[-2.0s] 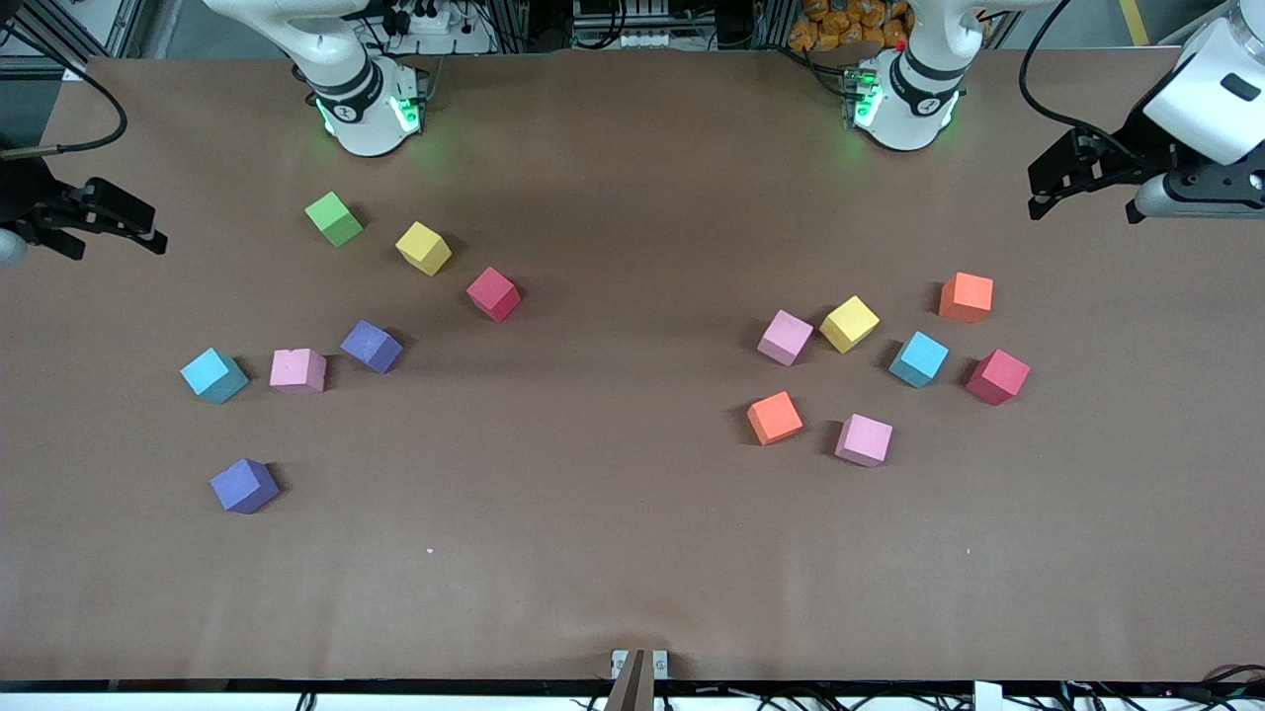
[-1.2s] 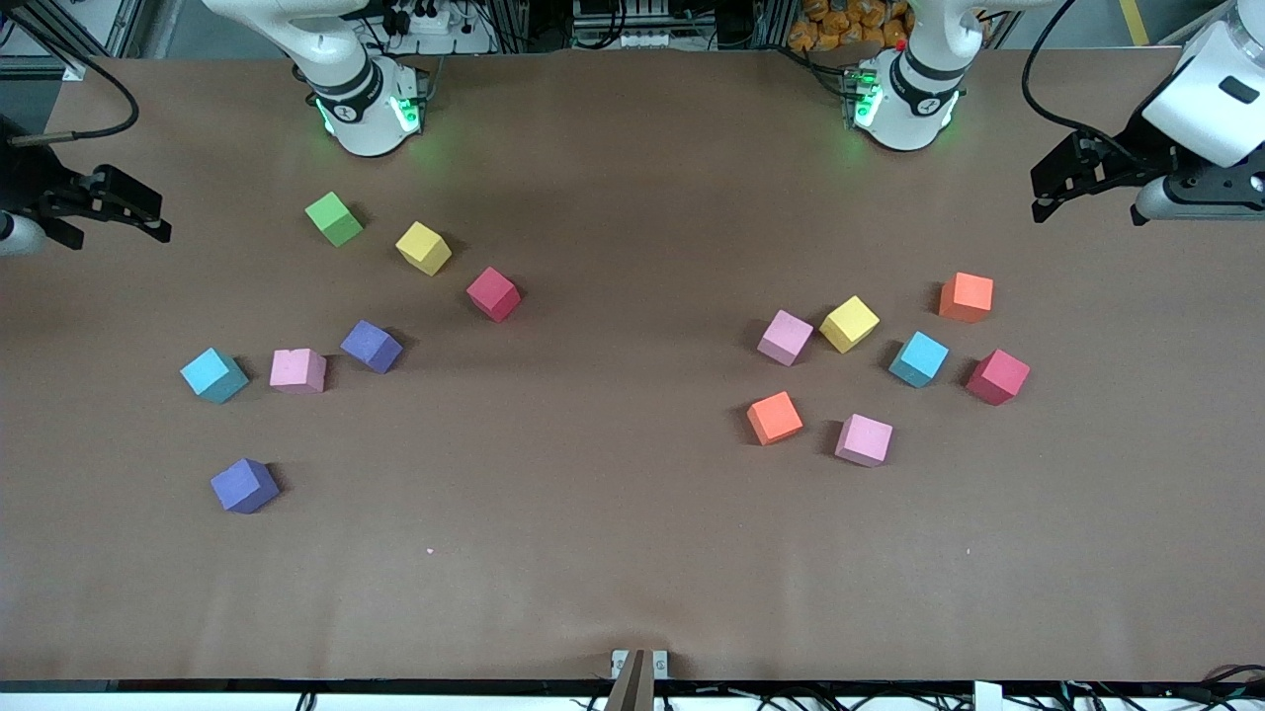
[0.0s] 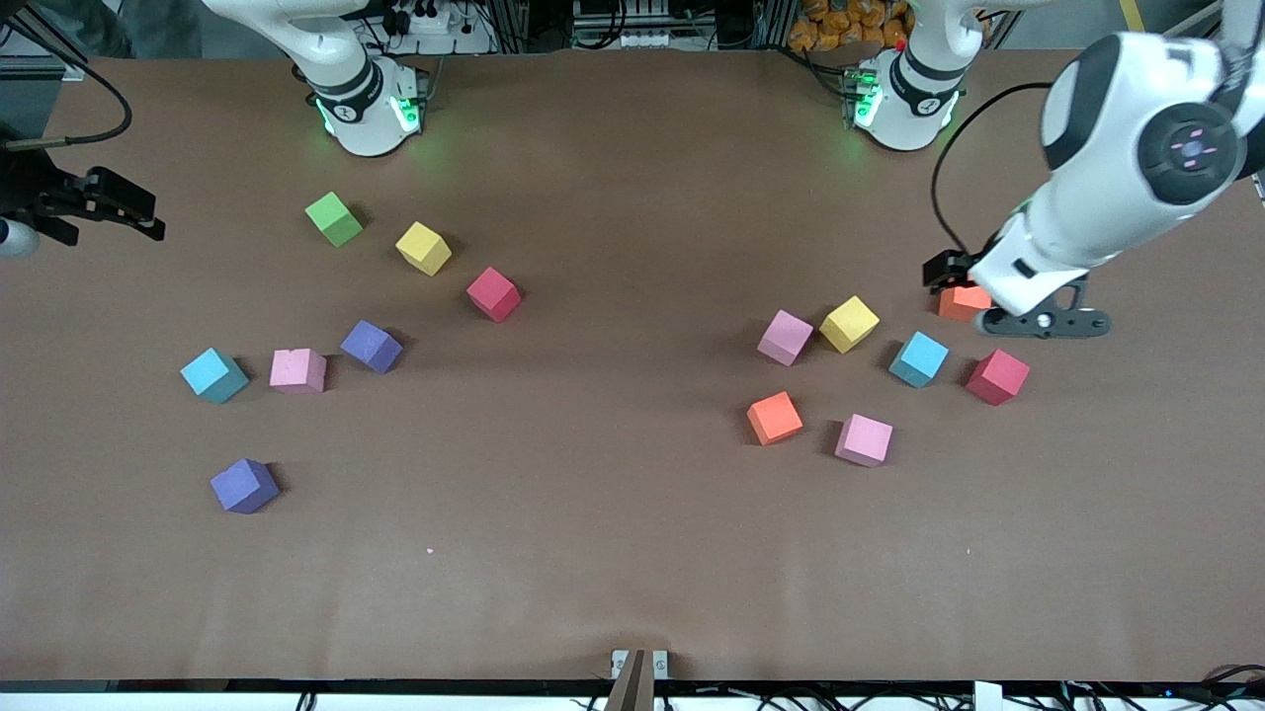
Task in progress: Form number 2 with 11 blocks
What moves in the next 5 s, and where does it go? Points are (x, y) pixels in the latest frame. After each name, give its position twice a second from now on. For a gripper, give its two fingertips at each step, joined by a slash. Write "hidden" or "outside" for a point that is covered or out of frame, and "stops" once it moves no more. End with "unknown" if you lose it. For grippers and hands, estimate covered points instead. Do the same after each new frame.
yellow block: (848, 324) (848, 324) (848, 324) (848, 324) (848, 324) (848, 324) (848, 324) (848, 326) (847, 326) (805, 293) (720, 230)
robot's left gripper: (933, 290)/(1003, 291) (899, 296)/(963, 293) (885, 301)/(944, 291) (857, 310)/(911, 295) (845, 319)/(893, 300) (827, 331)/(872, 309) (828, 332)/(873, 310) (832, 336)/(868, 315) (840, 343)/(866, 323) (805, 302)/(831, 283) (705, 229)/(734, 216)
robot's right gripper: (82, 239)/(161, 234) (83, 239)/(162, 234) (83, 239)/(162, 234) (83, 239)/(161, 234) (83, 239)/(161, 235) (89, 243)/(167, 238) (148, 248)/(221, 243) (361, 252)/(425, 268) (464, 257)/(509, 287) (467, 266)/(506, 296) (472, 273)/(510, 303)

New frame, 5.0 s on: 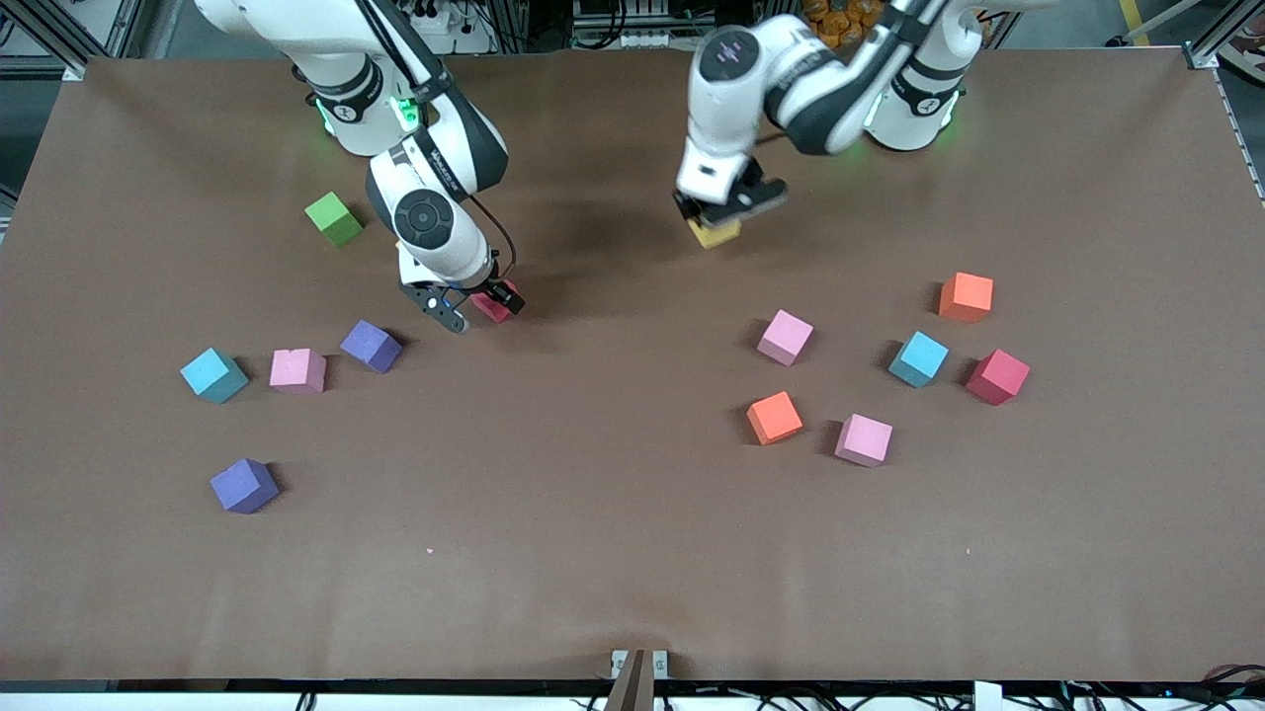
yellow block: (714, 225) (654, 164) (653, 171) (657, 182) (658, 198) (658, 203) (658, 203) hidden hidden (658, 203) (658, 203)
red block: (494, 294) (494, 294) (494, 294) (495, 295) (496, 298) (497, 298) (500, 299) (513, 297) (536, 290) (551, 271) (572, 243)
robot's left gripper: (698, 222)/(728, 210) (632, 156)/(663, 153) (642, 174)/(671, 173) (643, 178)/(672, 179) (644, 201)/(673, 201) (639, 202)/(675, 201) (634, 210)/(682, 205) (682, 262)/(729, 238) (742, 303)/(776, 267) (772, 333)/(798, 293) (772, 349)/(795, 308)
robot's right gripper: (472, 274)/(510, 304) (476, 277)/(508, 303) (481, 282)/(504, 301) (481, 280)/(502, 297) (483, 283)/(506, 299) (483, 283)/(506, 299) (484, 283)/(507, 299) (492, 284)/(515, 300) (510, 283)/(534, 298) (538, 255)/(563, 268) (566, 218)/(587, 236)

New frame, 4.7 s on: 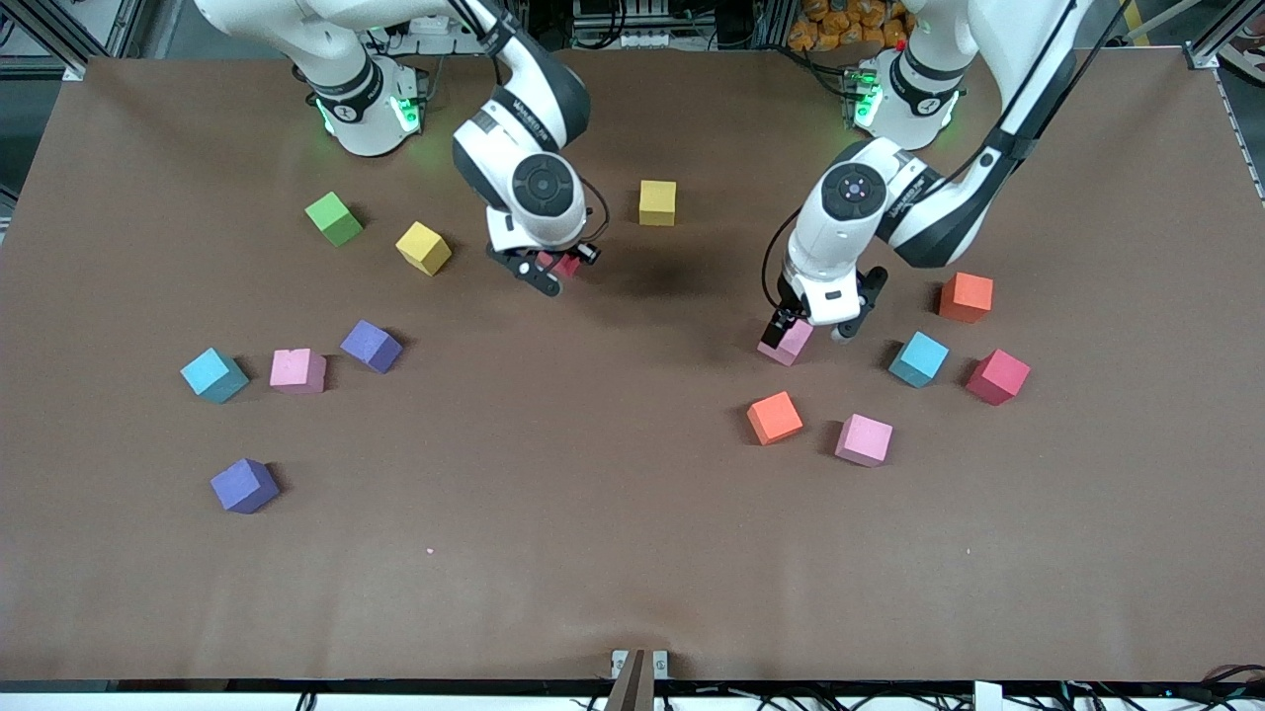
red block: (561, 255) (583, 232) (603, 211) (605, 208) (609, 206) (613, 205) stops
pink block: (785, 338) (784, 339) (783, 340) (784, 343) (785, 335) (782, 308) (779, 281) (782, 268) stops
robot's left gripper: (773, 342)/(797, 301) (774, 353)/(797, 312) (776, 361)/(797, 320) (780, 357)/(793, 331) (785, 356)/(794, 328) (783, 322)/(788, 295) (780, 294)/(782, 266) (787, 282)/(787, 254) stops
robot's right gripper: (549, 237)/(572, 253) (576, 203)/(594, 223) (592, 189)/(605, 212) (601, 195)/(610, 220) (605, 197)/(611, 223) (607, 194)/(613, 220) (612, 190)/(616, 216) stops

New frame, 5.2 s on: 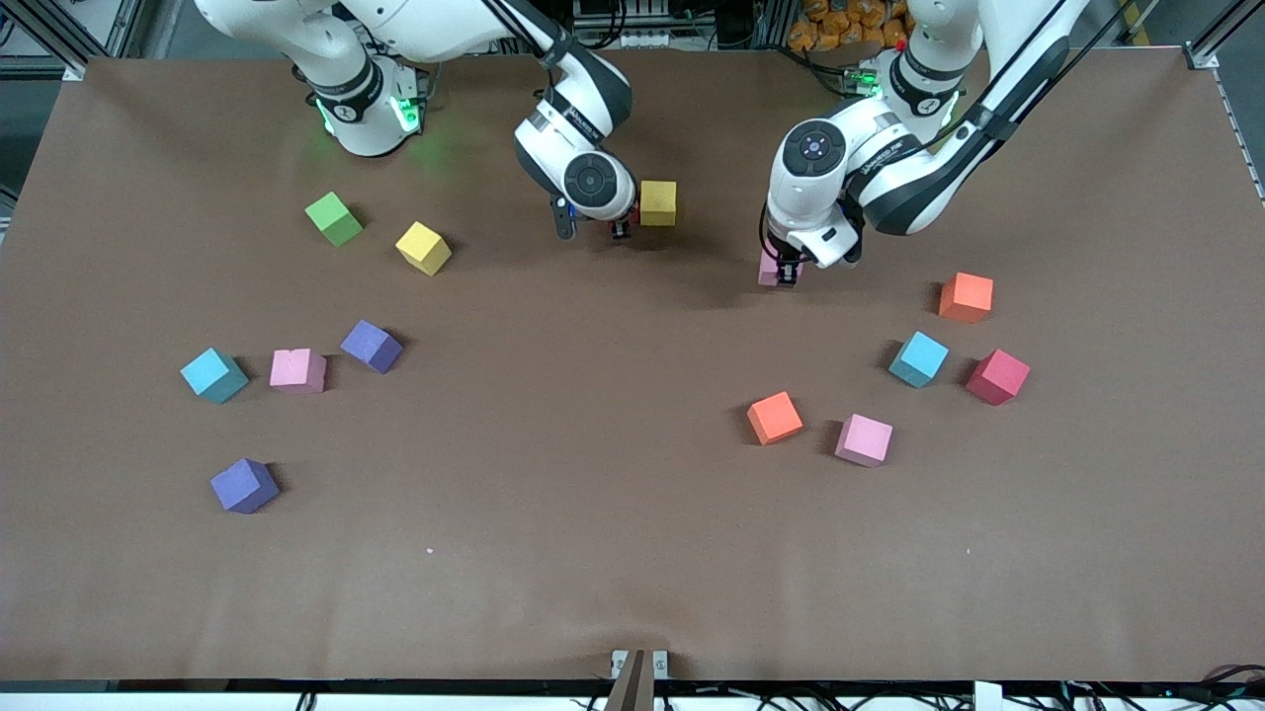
pink block: (781, 265) (781, 265) (778, 260) (761, 241) (738, 219) (717, 201) (711, 200) (704, 200) (700, 202) stops
robot's left gripper: (783, 279)/(784, 251) (783, 279)/(785, 251) (782, 276)/(782, 248) (766, 254)/(764, 226) (744, 234)/(743, 207) (715, 209)/(715, 183) (713, 208)/(713, 181) (708, 215)/(708, 189) (702, 216)/(703, 190) stops
robot's right gripper: (615, 179)/(622, 221) (610, 175)/(619, 221) (602, 186)/(613, 234) (560, 206)/(579, 256) (497, 226)/(532, 270) (396, 269)/(445, 303) (314, 295)/(362, 330) (310, 305)/(352, 338) (304, 312)/(349, 336) (313, 321)/(356, 344) (324, 330)/(367, 351)

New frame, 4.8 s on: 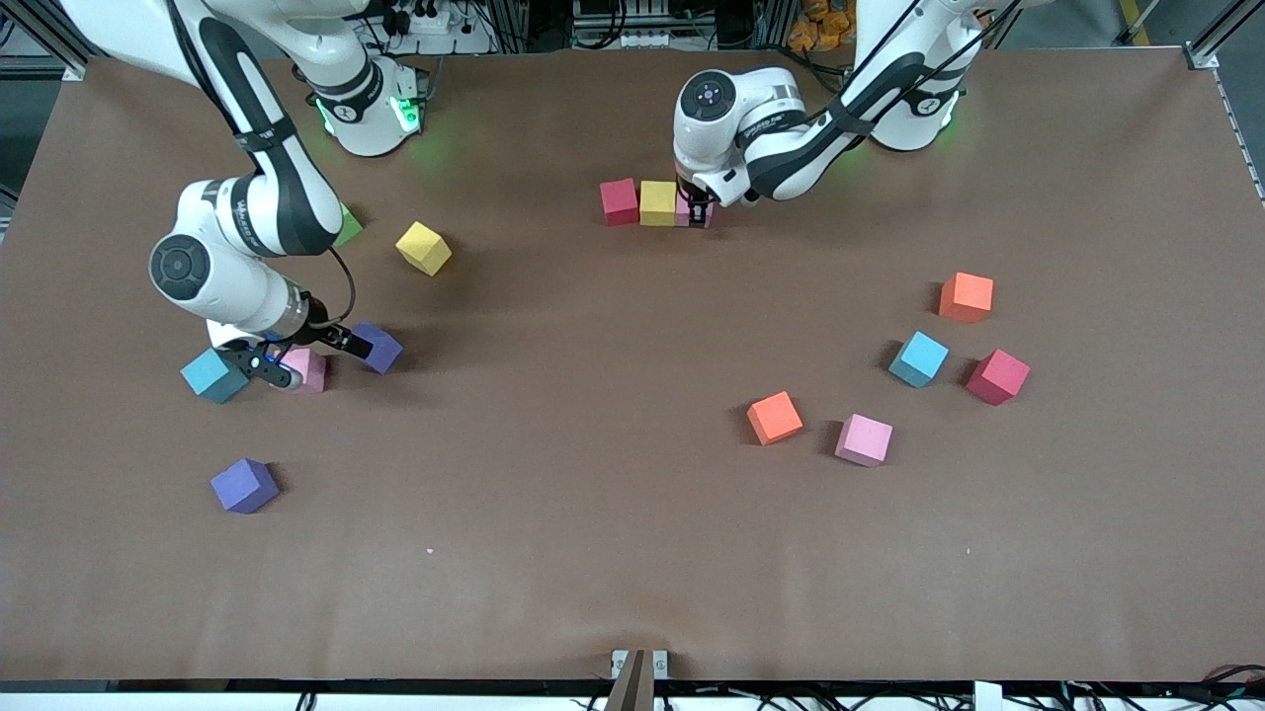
purple block: (372, 346) (372, 346) (372, 346) (374, 347) (381, 348) (425, 345) (512, 331) (617, 301) (672, 271) (687, 249) (690, 241)
robot's left gripper: (695, 219)/(696, 193) (695, 220)/(695, 194) (695, 226)/(696, 182) (702, 231)/(703, 187) (717, 267)/(715, 220) (740, 334)/(747, 284) (750, 382)/(775, 336) (743, 400)/(783, 366) (761, 411)/(807, 384) (756, 427)/(800, 399) (751, 430)/(795, 403)
robot's right gripper: (322, 328)/(365, 350) (330, 331)/(373, 352) (343, 336)/(385, 356) (356, 340)/(384, 352) (362, 340)/(388, 350) (388, 339)/(416, 348) (502, 319)/(531, 326) (597, 300)/(627, 307) (646, 283)/(675, 286) (662, 248)/(691, 251) (661, 242)/(690, 245)

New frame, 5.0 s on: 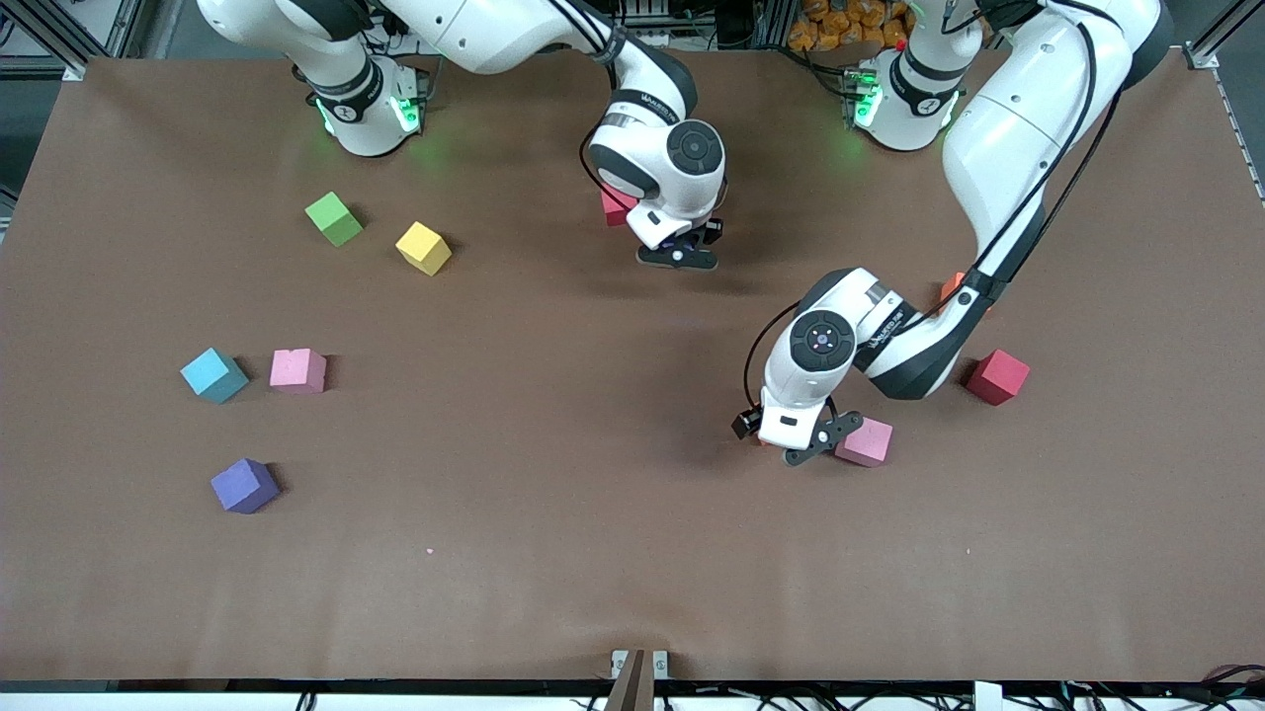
orange block: (775, 417) (775, 421) (776, 425) (777, 430) (766, 420) (755, 407) (743, 395) (737, 386) hidden hidden (692, 292)
robot's left gripper: (751, 430)/(795, 404) (754, 435)/(792, 411) (767, 439)/(794, 422) (769, 444)/(795, 427) (768, 443)/(794, 427) (762, 439)/(787, 422) (729, 408)/(756, 393) (725, 396)/(753, 382) (710, 368)/(738, 357) (688, 320)/(717, 313) (679, 303)/(707, 298)
robot's right gripper: (662, 241)/(690, 244) (671, 237)/(699, 239) (674, 235)/(702, 237) (677, 233)/(705, 234) (670, 235)/(710, 237) (668, 234)/(718, 238) (583, 256)/(640, 268) (403, 291)/(464, 309) (337, 269)/(390, 287) (353, 226)/(401, 247) (377, 227)/(419, 250)

